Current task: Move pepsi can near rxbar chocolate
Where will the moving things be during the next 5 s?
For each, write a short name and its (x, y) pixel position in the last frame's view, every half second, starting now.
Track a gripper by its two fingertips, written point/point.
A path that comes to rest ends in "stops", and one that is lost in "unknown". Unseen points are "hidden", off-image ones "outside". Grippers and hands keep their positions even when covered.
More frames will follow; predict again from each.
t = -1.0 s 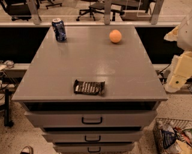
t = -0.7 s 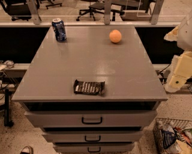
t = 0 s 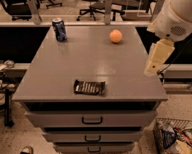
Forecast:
blue pepsi can: (59, 30) (59, 30) (59, 30) (59, 30) (59, 30) (59, 30) (59, 30) (59, 30) (59, 30) (60, 30) (63, 28)
white robot gripper with yellow fingers: (148, 74)/(148, 69) (120, 61)/(122, 54) (110, 55)/(112, 48) (101, 52)/(103, 44) (82, 45)/(85, 36) (68, 40)/(72, 31) (58, 40)/(62, 29) (54, 38)/(59, 27) (49, 37)/(55, 26) (50, 34)/(56, 26) (54, 31)/(58, 24)

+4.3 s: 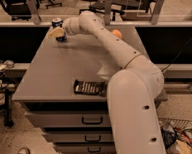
blue pepsi can: (59, 30) (62, 29) (65, 27) (69, 28) (76, 33) (82, 38) (84, 45) (82, 52) (83, 59) (84, 63) (84, 65)
white robot gripper with yellow fingers: (49, 35)/(55, 26) (53, 32)/(57, 25) (57, 29)/(60, 23) (62, 29)/(64, 22) (68, 34)/(72, 26) (75, 40)/(79, 29) (76, 47)/(80, 34) (75, 55)/(79, 40) (75, 63)/(80, 47) (77, 70)/(81, 51) (81, 81)/(84, 50)

